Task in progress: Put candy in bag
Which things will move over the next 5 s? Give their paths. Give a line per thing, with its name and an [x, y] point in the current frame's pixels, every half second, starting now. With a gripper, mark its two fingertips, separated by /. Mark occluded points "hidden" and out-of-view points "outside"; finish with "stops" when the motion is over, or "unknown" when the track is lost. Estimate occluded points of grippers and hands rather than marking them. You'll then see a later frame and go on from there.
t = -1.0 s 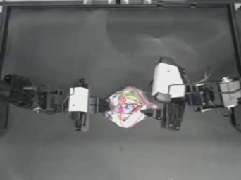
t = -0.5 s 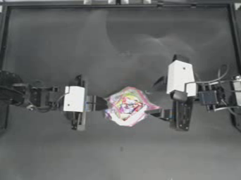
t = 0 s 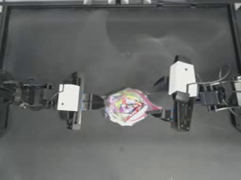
left gripper: [109, 102]/[109, 104] [107, 102]/[107, 104] [105, 97]/[105, 109] [105, 90]/[104, 116] [104, 88]/[102, 112] [93, 82]/[93, 107] [83, 85]/[83, 104] [73, 88]/[73, 100] [65, 89]/[64, 98] [58, 87]/[57, 100] [52, 81]/[51, 108]
right gripper: [147, 92]/[145, 112] [147, 92]/[145, 112] [147, 92]/[145, 112] [146, 92]/[145, 112] [147, 91]/[148, 112] [160, 92]/[161, 114] [169, 89]/[171, 110] [178, 86]/[180, 107] [185, 82]/[187, 103] [190, 78]/[191, 98] [194, 75]/[195, 95]

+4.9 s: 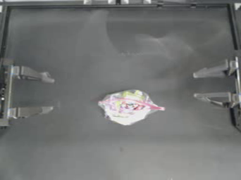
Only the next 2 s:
left gripper: [54, 81]/[53, 108] [46, 80]/[45, 107] [38, 80]/[37, 106] [32, 78]/[30, 105] [27, 76]/[26, 102]
right gripper: [194, 76]/[194, 95] [196, 75]/[197, 95] [199, 74]/[200, 95] [206, 75]/[208, 97] [207, 70]/[207, 92]

